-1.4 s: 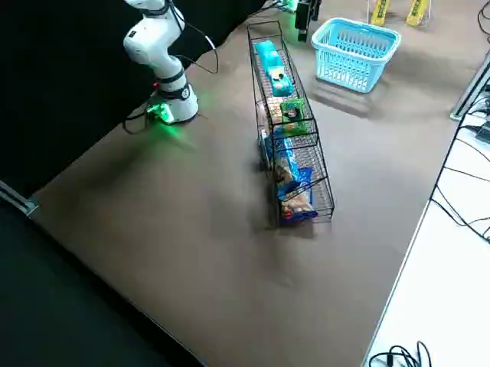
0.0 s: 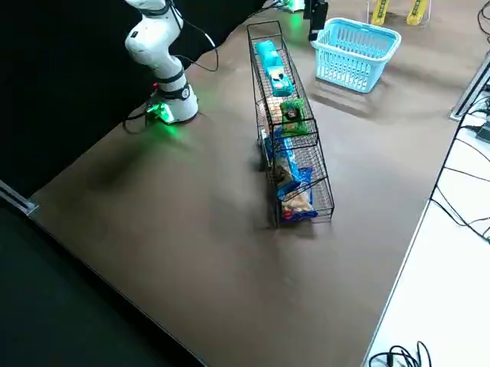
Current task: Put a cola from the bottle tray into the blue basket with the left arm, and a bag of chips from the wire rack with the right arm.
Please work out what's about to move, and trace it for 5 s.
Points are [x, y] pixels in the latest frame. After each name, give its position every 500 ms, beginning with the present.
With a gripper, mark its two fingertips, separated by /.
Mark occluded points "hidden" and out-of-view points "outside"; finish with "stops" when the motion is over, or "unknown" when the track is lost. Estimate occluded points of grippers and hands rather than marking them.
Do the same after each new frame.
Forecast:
teal bag of chips: [280, 81] [280, 81] [280, 81] [280, 81] [280, 80] [281, 81] [285, 71] [290, 55] [296, 40] [305, 32] [313, 23]
left gripper: [312, 41]/[307, 19] [301, 54]/[296, 33] [290, 67]/[284, 47] [279, 79]/[273, 60] [277, 77]/[275, 69] [276, 77]/[276, 71] [279, 66]/[279, 60] [284, 49]/[284, 44] [290, 34]/[291, 29] [300, 25]/[301, 20] [311, 16]/[311, 11]

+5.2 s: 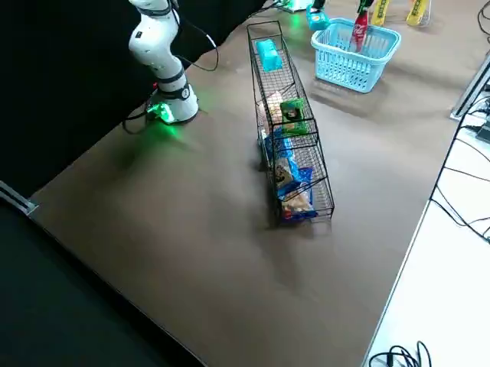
teal bag of chips: [317, 19] [327, 19] [336, 20] [345, 20] [348, 23] [352, 28] [355, 34] [359, 41] [359, 51] [356, 62] [356, 63]
red cola bottle: [360, 31] [353, 37] [346, 43] [341, 48] stops
left gripper: [315, 12]/[315, 8] [326, 15]/[325, 10] [338, 18]/[334, 13] [347, 20]/[342, 16] [350, 21]/[346, 17] [353, 23]/[350, 20] [357, 30]/[353, 26] [361, 36]/[357, 32] [364, 41]/[359, 37] [366, 42]/[360, 37] [362, 32]/[357, 26]

